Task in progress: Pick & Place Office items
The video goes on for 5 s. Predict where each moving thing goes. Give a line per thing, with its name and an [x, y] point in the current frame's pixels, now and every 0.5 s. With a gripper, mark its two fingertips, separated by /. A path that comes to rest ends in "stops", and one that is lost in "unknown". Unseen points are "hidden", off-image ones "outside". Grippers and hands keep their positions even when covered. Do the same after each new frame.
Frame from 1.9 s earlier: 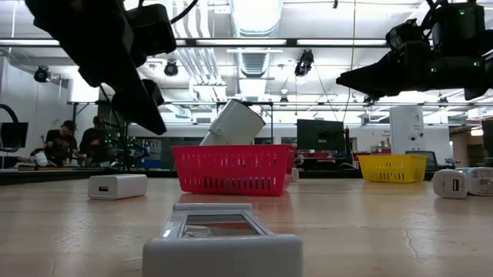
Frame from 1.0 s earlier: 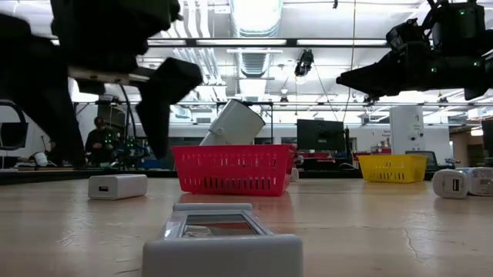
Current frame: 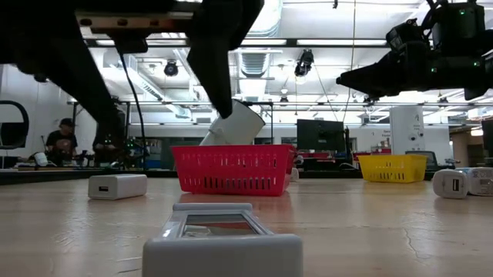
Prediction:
white rectangular device with screen: [221, 242] [221, 242] [221, 242] [221, 242] [221, 242] [211, 242] [197, 244] [217, 245] [291, 244] [366, 223] [426, 167]
robot's left gripper: [227, 113]/[128, 138] [221, 154]/[94, 186] [289, 151]/[142, 196] [306, 171]/[102, 225] [321, 200]/[125, 253] [296, 259]/outside [257, 270]/outside [266, 267]/outside [333, 250]/outside [396, 218]/[307, 246] outside/[427, 164]

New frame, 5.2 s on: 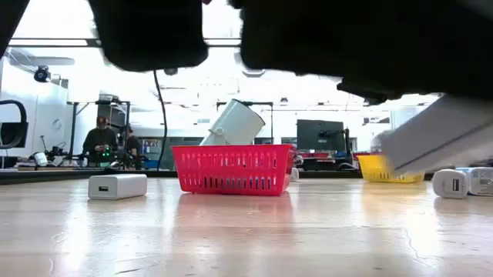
white rectangular device with screen: [449, 132] hidden hidden hidden hidden [182, 35] [170, 47] [172, 62] [196, 86] [219, 114] [233, 143]
robot's left gripper: outside outside outside outside outside [190, 28]/[188, 25] [176, 41]/[174, 38] [180, 57]/[178, 54] [200, 73]/[198, 72] [236, 116]/[233, 117] [241, 147]/[237, 149]

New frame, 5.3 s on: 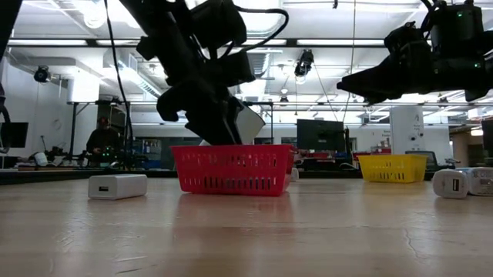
white rectangular device with screen: [241, 160] [243, 162] [246, 164] stops
robot's left gripper: [241, 156]/[236, 158] [240, 158]/[234, 159] [242, 156]/[234, 158] [248, 146]/[241, 148] [259, 104]/[253, 102] [271, 91]/[266, 90] [265, 61]/[263, 60] [223, 55]/[219, 50] [216, 58]/[211, 53] stops
robot's right gripper: [341, 81]/[337, 86] [341, 81]/[337, 86] [341, 81]/[337, 86] [341, 82]/[337, 87] [342, 87]/[338, 91] [344, 101]/[340, 106] [350, 122]/[346, 126] [378, 109]/[368, 114] [430, 154]/[410, 154] [451, 148]/[425, 148] [481, 158]/[448, 156]

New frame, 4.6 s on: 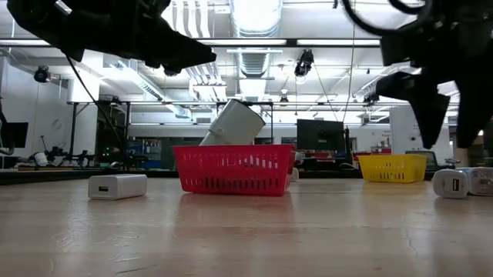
white rounded USB wall charger: [451, 184] [451, 184] [451, 184] [452, 184] [454, 184] [456, 184] [458, 185] [451, 185] [417, 170] [368, 122] [317, 68]
robot's right gripper: [463, 147]/[433, 147] [478, 161]/[445, 158] [476, 176]/[443, 170] [470, 177]/[436, 172] [474, 182]/[440, 177] [477, 189]/[442, 183] [469, 188]/[447, 184] [463, 188]/[442, 184] [428, 174]/[407, 172] [367, 128]/[350, 129] [322, 61]/[307, 65]

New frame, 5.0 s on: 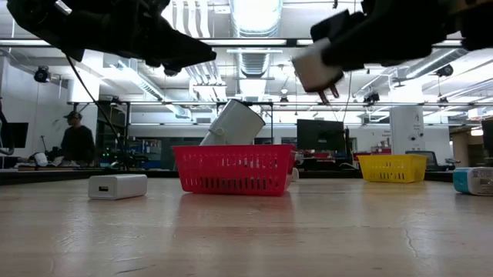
white rounded USB wall charger: [317, 68] [309, 30] [316, 17] [310, 28] [296, 50] [296, 66] [301, 79] [320, 89] [339, 102] [354, 108] [367, 109]
robot's right gripper: [322, 61]/[307, 65] [312, 23]/[300, 29] [323, 9]/[310, 16] [309, 20]/[301, 26] [291, 45]/[290, 48] [287, 63]/[291, 65] [293, 78]/[298, 79] [314, 86]/[322, 86] [333, 102]/[342, 101] [346, 113]/[354, 111] [363, 101]/[372, 99]

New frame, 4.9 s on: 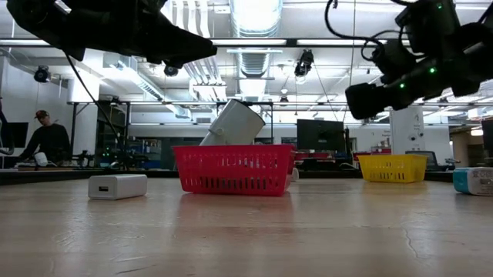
white rounded USB wall charger: [365, 109] [374, 109] [380, 117] [385, 129] [387, 140] [386, 151] [385, 162] [384, 166] [384, 169] stops
robot's right gripper: [361, 106]/[369, 104] [370, 105]/[378, 102] [369, 115]/[374, 112] [377, 129]/[382, 127] [385, 141]/[389, 140] [384, 161]/[387, 159] [381, 161]/[384, 159] [381, 163]/[385, 161] [380, 162]/[385, 160] [379, 161]/[384, 158] [377, 157]/[384, 154]

